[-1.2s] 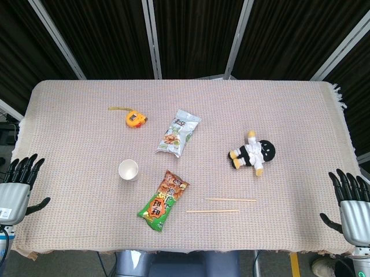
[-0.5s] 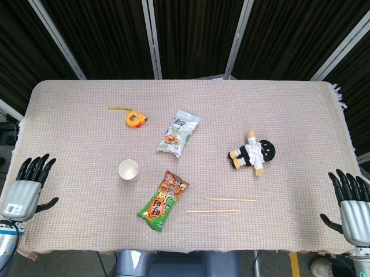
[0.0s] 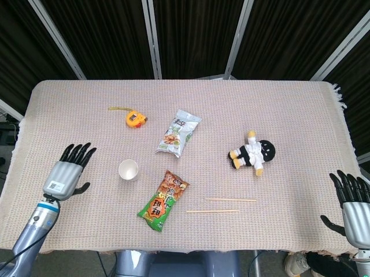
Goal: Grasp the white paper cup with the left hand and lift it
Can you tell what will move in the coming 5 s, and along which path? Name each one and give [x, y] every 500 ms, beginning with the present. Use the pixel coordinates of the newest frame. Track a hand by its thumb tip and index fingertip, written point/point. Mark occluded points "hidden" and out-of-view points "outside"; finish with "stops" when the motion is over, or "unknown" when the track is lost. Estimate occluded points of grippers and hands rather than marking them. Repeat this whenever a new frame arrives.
white paper cup: [129, 170] [129, 170] [129, 171] [133, 173] [135, 172] [129, 170] [129, 170] [134, 172] [139, 176] [126, 176] [124, 179]
left robot hand: [89, 184]/[95, 148] [117, 182]/[128, 150] [128, 179]/[133, 158] [133, 180]/[134, 168] [132, 180]/[134, 163] [125, 181]/[130, 156] [132, 182]/[138, 160] [139, 179]/[139, 164] [145, 184]/[144, 168] [131, 186]/[131, 158] [111, 182]/[107, 146]
right robot hand: [321, 216]/[330, 174] [322, 216]/[331, 174] [323, 216]/[333, 174] [322, 216]/[332, 174] [321, 217]/[330, 174] [320, 217]/[329, 175] [319, 218]/[328, 175] [319, 218]/[327, 175] [318, 219]/[325, 176] [316, 219]/[323, 176] [319, 218]/[326, 176]

